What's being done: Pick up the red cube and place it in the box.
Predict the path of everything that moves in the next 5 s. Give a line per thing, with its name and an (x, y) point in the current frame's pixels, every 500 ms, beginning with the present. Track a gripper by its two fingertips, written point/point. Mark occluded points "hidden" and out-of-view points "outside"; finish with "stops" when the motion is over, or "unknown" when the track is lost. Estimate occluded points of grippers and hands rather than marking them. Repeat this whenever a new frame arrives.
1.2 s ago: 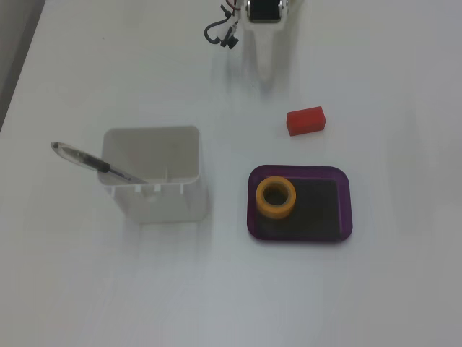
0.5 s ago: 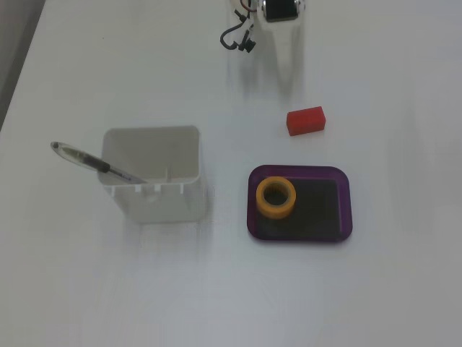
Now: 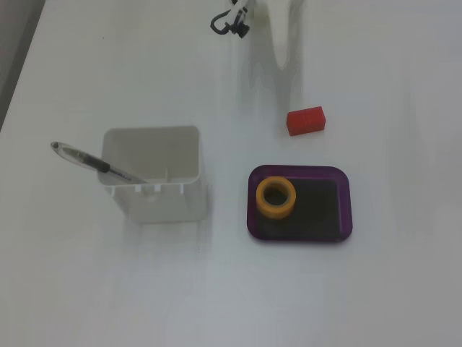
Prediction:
red block: (306, 121) (306, 121) (306, 121) (305, 117) (350, 100) (364, 137) (327, 192) (328, 196) (328, 200) stops
gripper: (280, 69)/(280, 69) (311, 80)/(318, 96) (306, 107)/(311, 128) (300, 113)/(301, 117) (361, 77)/(364, 80) (393, 135)/(396, 138) (334, 190)/(334, 195) (325, 192)/(325, 197) (325, 191)/(325, 203) (335, 144)/(338, 173) (317, 31)/(323, 47)

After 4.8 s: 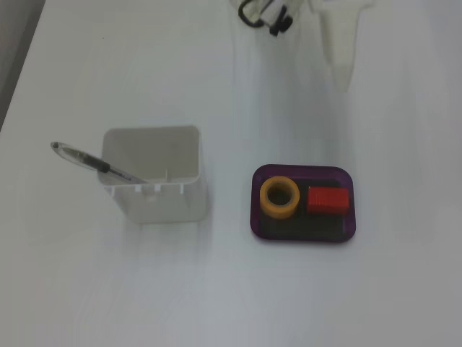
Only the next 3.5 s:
gripper: (329, 78)/(336, 98) (302, 26)/(306, 36) (268, 68)/(266, 77) (268, 75)/(266, 83) (268, 73)/(268, 73) stops

